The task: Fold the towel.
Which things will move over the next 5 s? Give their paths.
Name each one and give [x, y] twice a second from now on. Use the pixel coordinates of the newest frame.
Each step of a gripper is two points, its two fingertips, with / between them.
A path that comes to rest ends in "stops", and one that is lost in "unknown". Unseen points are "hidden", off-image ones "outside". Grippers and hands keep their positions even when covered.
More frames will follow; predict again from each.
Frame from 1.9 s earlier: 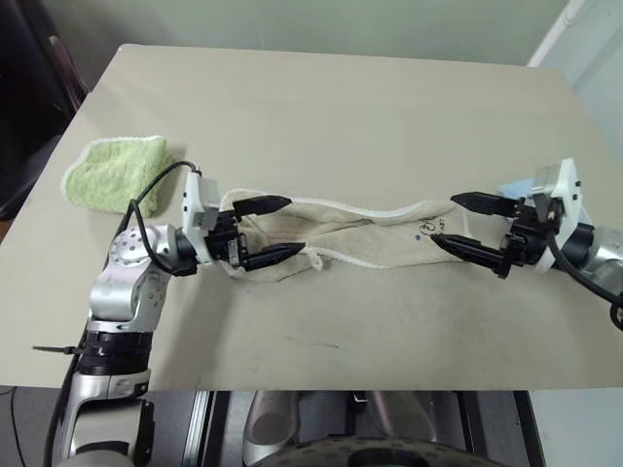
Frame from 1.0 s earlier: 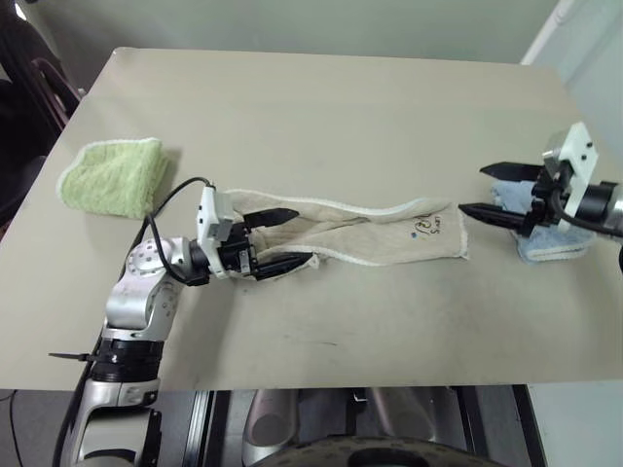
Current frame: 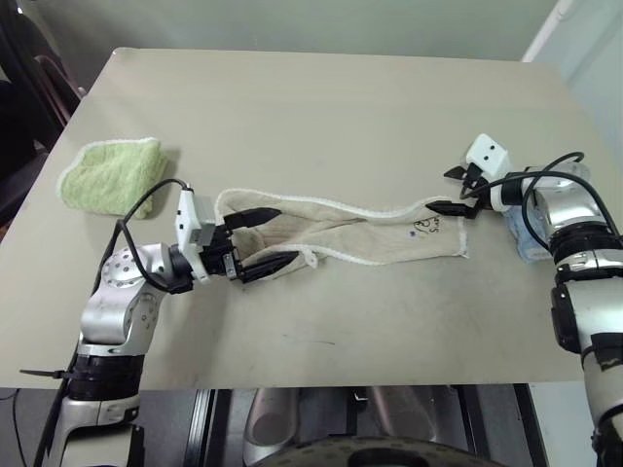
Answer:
left gripper: [281, 211]/[299, 254] [281, 211]/[299, 254] [281, 211]/[299, 254] [282, 210]/[300, 252] [253, 164]/[281, 201] [251, 156]/[279, 192] [259, 161]/[286, 197] [261, 167]/[287, 203] [261, 175]/[286, 210] stops
right gripper: [443, 175]/[425, 205] [443, 186]/[425, 212] [437, 199]/[428, 211] [440, 196]/[434, 204] [450, 160]/[443, 167] [449, 203]/[441, 210] [449, 216]/[435, 235] [445, 215]/[434, 238] [439, 217]/[435, 242] [441, 224]/[442, 246] [437, 227]/[439, 249]

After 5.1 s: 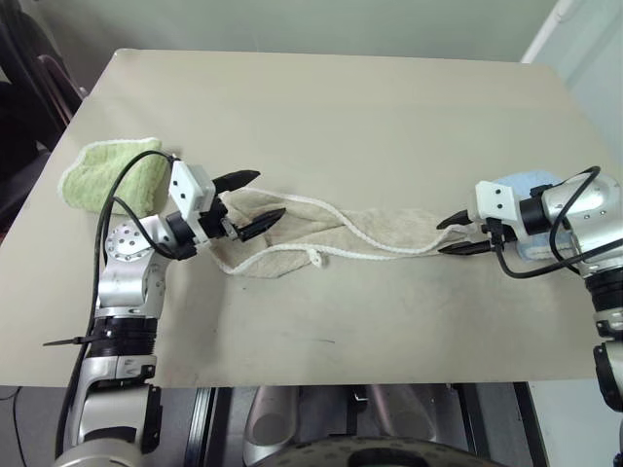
beige towel with white trim: [328, 233] [328, 233] [338, 231] [349, 222] [363, 206] [373, 202] [383, 205] [386, 217] [383, 223] [380, 227] [377, 231]
left gripper: [261, 173]/[286, 209] [262, 170]/[288, 207] [212, 134]/[243, 168] [200, 147]/[228, 177] [230, 172]/[255, 197] [247, 183]/[267, 205] [259, 196]/[271, 225] [251, 208]/[261, 244] [242, 189]/[255, 211] [247, 194]/[261, 215] [250, 206]/[258, 237]
right gripper: [436, 228]/[438, 250] [444, 231]/[442, 239] [455, 189]/[448, 197] [461, 158]/[454, 169] [470, 119]/[465, 137] [473, 110]/[473, 130] [475, 111]/[478, 131] [479, 119]/[485, 139] [473, 131]/[481, 150] [468, 140]/[476, 158] [464, 147]/[472, 164]

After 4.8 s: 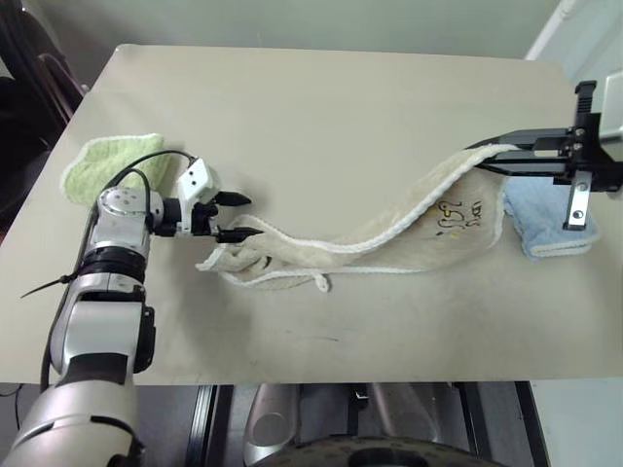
beige towel with white trim: [378, 231] [376, 231] [373, 231] [371, 231] [362, 215] [347, 148] [330, 67] [325, 139] [317, 212] [314, 234] [319, 232]
left gripper: [251, 201]/[264, 232] [247, 214]/[249, 244] [235, 224]/[238, 247] [227, 235]/[230, 249] [219, 192]/[222, 197] [193, 79]/[196, 83] [154, 8]/[159, 9] [162, 101]/[166, 104] [157, 196]/[161, 201] [158, 221]/[163, 227] [180, 193]/[184, 198]
right gripper: [465, 149]/[473, 165] [462, 145]/[471, 161] [462, 144]/[471, 161] [463, 143]/[472, 160] [476, 126]/[481, 143] [502, 63]/[498, 76] [497, 22]/[491, 29] [479, 130]/[472, 139] [465, 241]/[456, 251] [464, 271]/[454, 280] [463, 252]/[454, 260]

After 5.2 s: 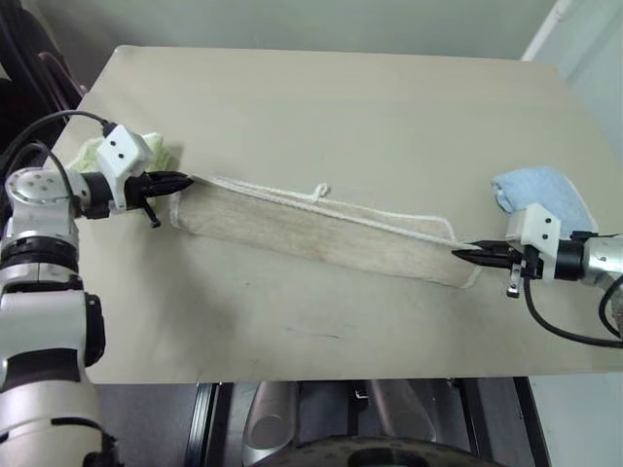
beige towel with white trim: [320, 231] [323, 224] [324, 223] [326, 223] [327, 223] [328, 222] [330, 222] [332, 222] [333, 222] [349, 221] [373, 222]
left gripper: [190, 176]/[194, 181] [193, 175]/[197, 179] [197, 170]/[208, 182] [197, 117]/[225, 144] [254, 160]/[269, 195] [287, 214]/[289, 255] [302, 229]/[303, 271] [302, 230]/[304, 271] [303, 230]/[305, 271] [296, 220]/[301, 259] [289, 203]/[296, 242]
right gripper: [460, 244]/[451, 252] [454, 216]/[444, 223] [453, 211]/[437, 230] [451, 187]/[431, 205] [422, 226]/[420, 233] [430, 257]/[433, 278] [441, 255]/[442, 277] [449, 253]/[451, 270] [457, 250]/[460, 263] [480, 239]/[484, 251] [510, 225]/[514, 235]

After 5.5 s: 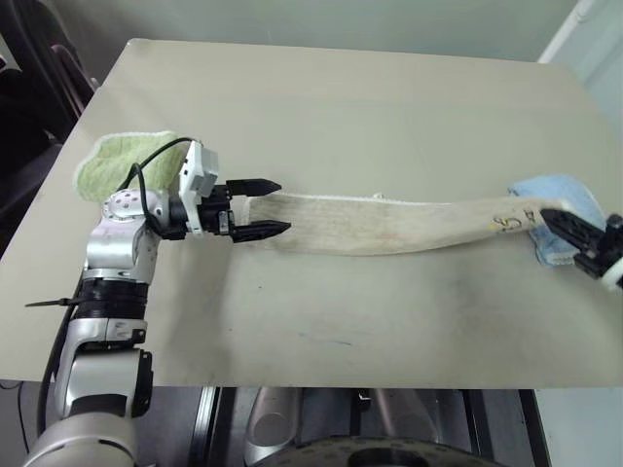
beige towel with white trim: [397, 223] [369, 223] [344, 225] [343, 225] [345, 222] [377, 222] [390, 230] [371, 231] [348, 231] stops
left gripper: [281, 187]/[291, 225] [287, 182]/[298, 221] [292, 180]/[304, 219] [293, 181]/[304, 220] [294, 180]/[305, 219] [292, 175]/[302, 214] [293, 177]/[303, 215] [295, 179]/[305, 218] [295, 182]/[305, 220] stops
right gripper: [540, 210]/[544, 220] [456, 209]/[456, 215] [373, 230]/[369, 233] [372, 232]/[368, 236] [389, 210]/[386, 213] [467, 222]/[468, 230] [513, 231]/[516, 240] [460, 234]/[460, 240] [386, 247]/[382, 250] [379, 235]/[371, 244] [380, 227]/[360, 247]

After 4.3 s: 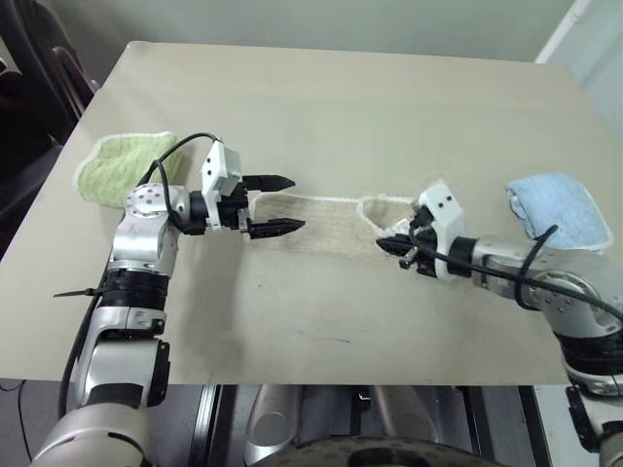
left gripper: [296, 184]/[306, 223] [295, 185]/[305, 224] [295, 185]/[305, 223] [297, 183]/[308, 221] [295, 188]/[306, 226] [302, 186]/[313, 226] [356, 191]/[361, 213] [392, 208]/[394, 215] [390, 238]/[392, 241] [358, 201]/[363, 214] [275, 186]/[288, 199]
right gripper: [379, 238]/[376, 242] [380, 230]/[365, 246] [413, 210]/[392, 231] [419, 227]/[413, 234] [394, 216]/[392, 220] [374, 200]/[372, 204] [396, 197]/[393, 202] [410, 198]/[408, 202] [408, 214]/[407, 218] [406, 203]/[404, 207] [381, 197]/[377, 205]

